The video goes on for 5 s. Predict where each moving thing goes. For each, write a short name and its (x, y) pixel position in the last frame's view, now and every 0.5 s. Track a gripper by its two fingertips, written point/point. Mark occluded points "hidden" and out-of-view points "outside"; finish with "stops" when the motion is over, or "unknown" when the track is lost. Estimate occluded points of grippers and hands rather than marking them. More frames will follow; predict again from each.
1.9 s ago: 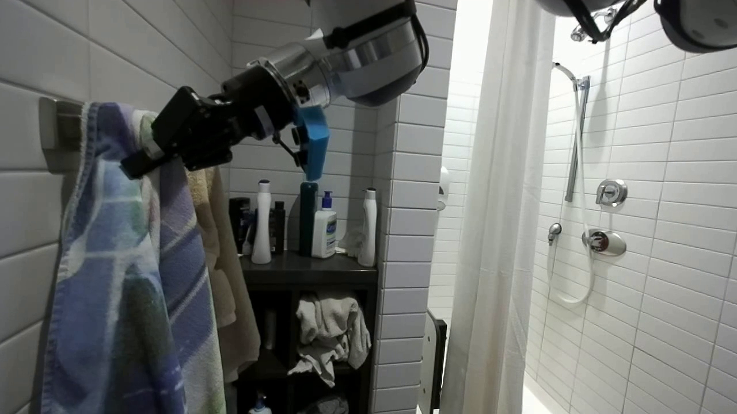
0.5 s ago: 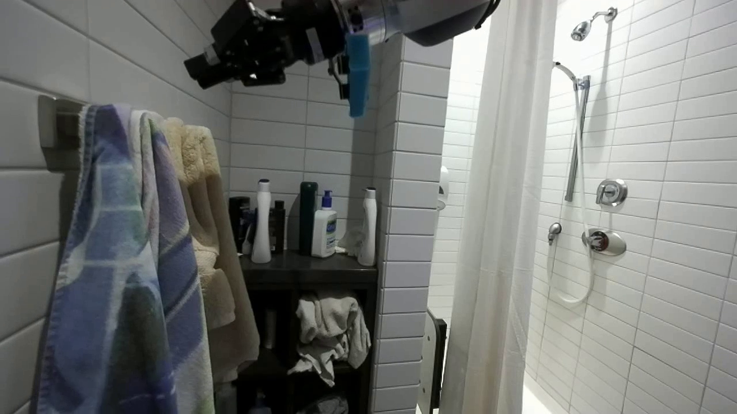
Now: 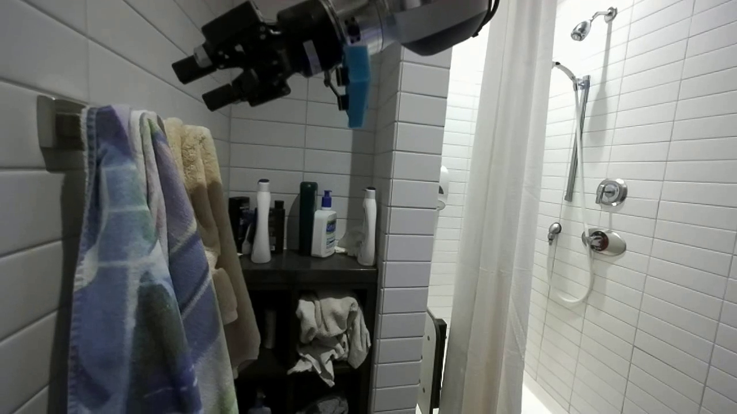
gripper: (203, 105)/(178, 79) (245, 180)/(216, 155) (264, 195)/(238, 183) (257, 194)/(235, 199) (225, 168)/(202, 174) (225, 185)/(205, 193) (238, 201)/(221, 213) (221, 186)/(202, 197) (223, 198)/(206, 211) (220, 200)/(204, 215) (196, 202)/(180, 219)

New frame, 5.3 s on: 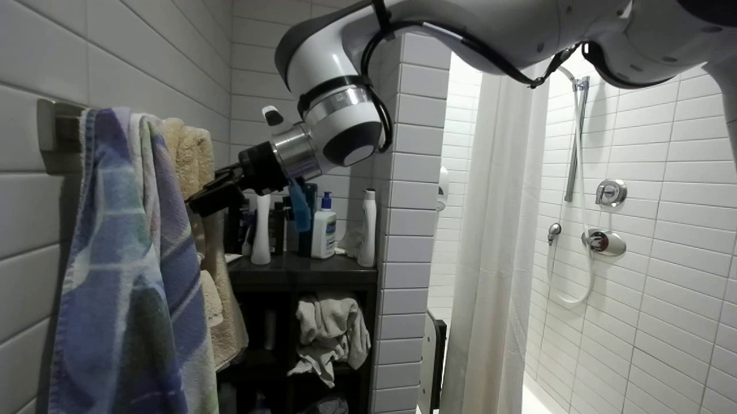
beige towel: (207, 246) (205, 244) (205, 241) (205, 237) (215, 234) (235, 243) (223, 242) (222, 252) stops
gripper: (180, 197)/(165, 217) (162, 189)/(148, 210) (159, 189)/(151, 199) (159, 182)/(152, 189) (187, 164)/(179, 169) (215, 140)/(207, 144) (240, 110)/(231, 113) (259, 42)/(248, 42) (258, 57)/(232, 56) (236, 120)/(202, 126) (244, 128)/(213, 138)

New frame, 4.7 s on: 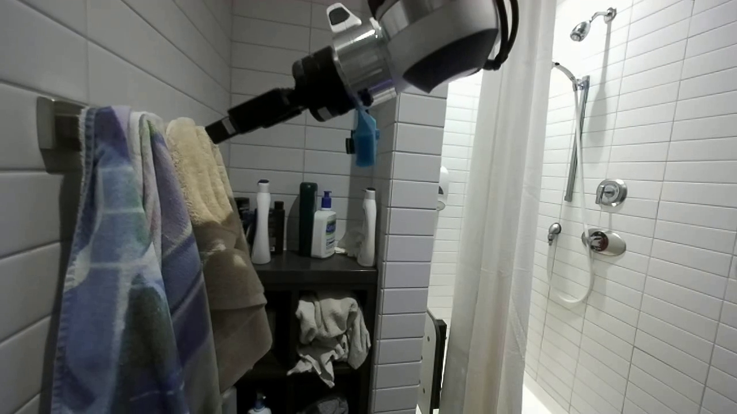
gripper: (242, 127)/(211, 137) (242, 131)/(212, 142) (248, 78)/(214, 84) (243, 79)/(209, 81) (243, 102)/(214, 99) (257, 59)/(229, 46) (255, 54)/(231, 33) (246, 68)/(223, 48) (244, 67)/(220, 46) (238, 67)/(211, 54) (231, 75)/(201, 67)

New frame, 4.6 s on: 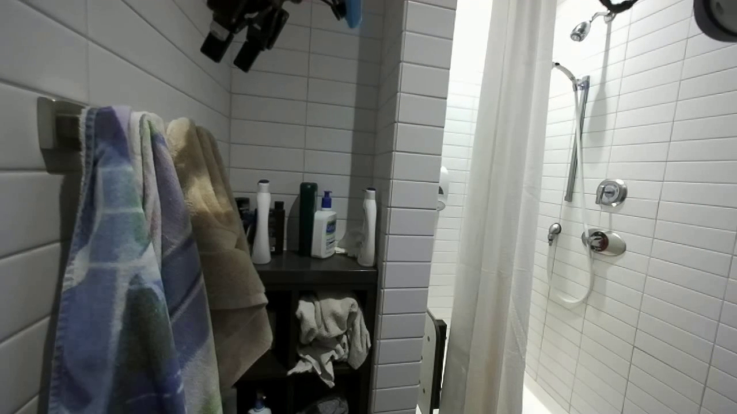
gripper: (238, 69)/(211, 58) (227, 76)/(196, 67) (221, 80)/(189, 64) (210, 81)/(177, 65) (208, 104)/(176, 94) (212, 111)/(183, 104) (208, 118)/(181, 113) (201, 124)/(175, 121) (200, 128)/(183, 128) stops

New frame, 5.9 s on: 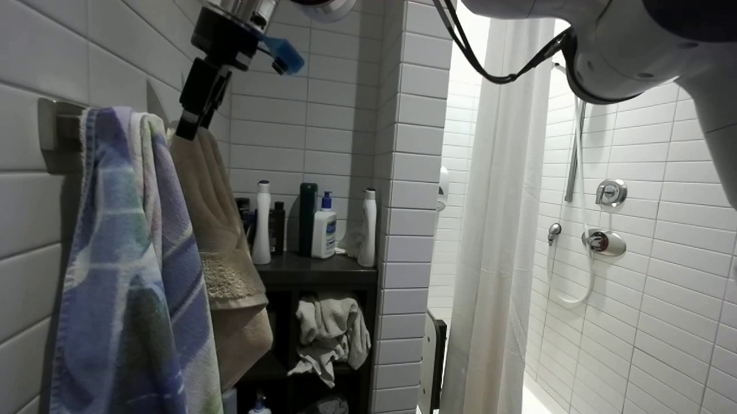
beige towel: (221, 256) (222, 256) (222, 254) (220, 249) (218, 230) (218, 210) (219, 193) (227, 191) (238, 201) (250, 216) (265, 234)
gripper: (198, 129)/(185, 137) (198, 129)/(189, 143) (196, 133)/(191, 141) (192, 132)/(189, 138) (189, 110)/(186, 113) (188, 64)/(185, 66) (207, 41)/(204, 43) (227, 37)/(224, 38) (253, 53)/(250, 54) (272, 61)/(268, 62) (282, 87)/(277, 88)

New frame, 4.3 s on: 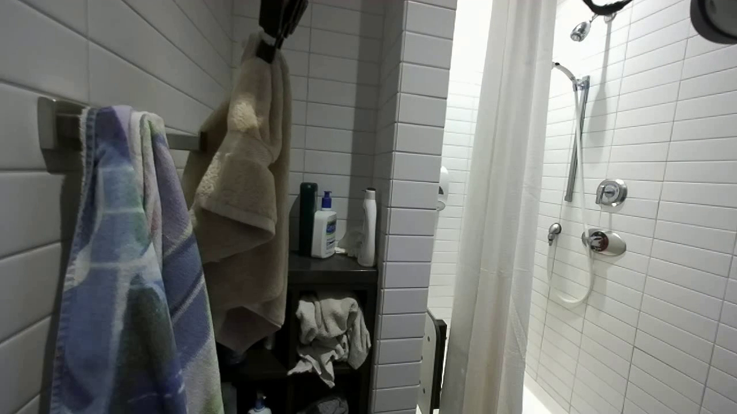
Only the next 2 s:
beige towel: (243, 209) (264, 230) (266, 242) (293, 257) (307, 252)
gripper: (268, 58)/(264, 60) (283, 76)/(278, 76) (280, 100)/(276, 101) (300, 105)/(296, 105) (320, 104)/(316, 104)

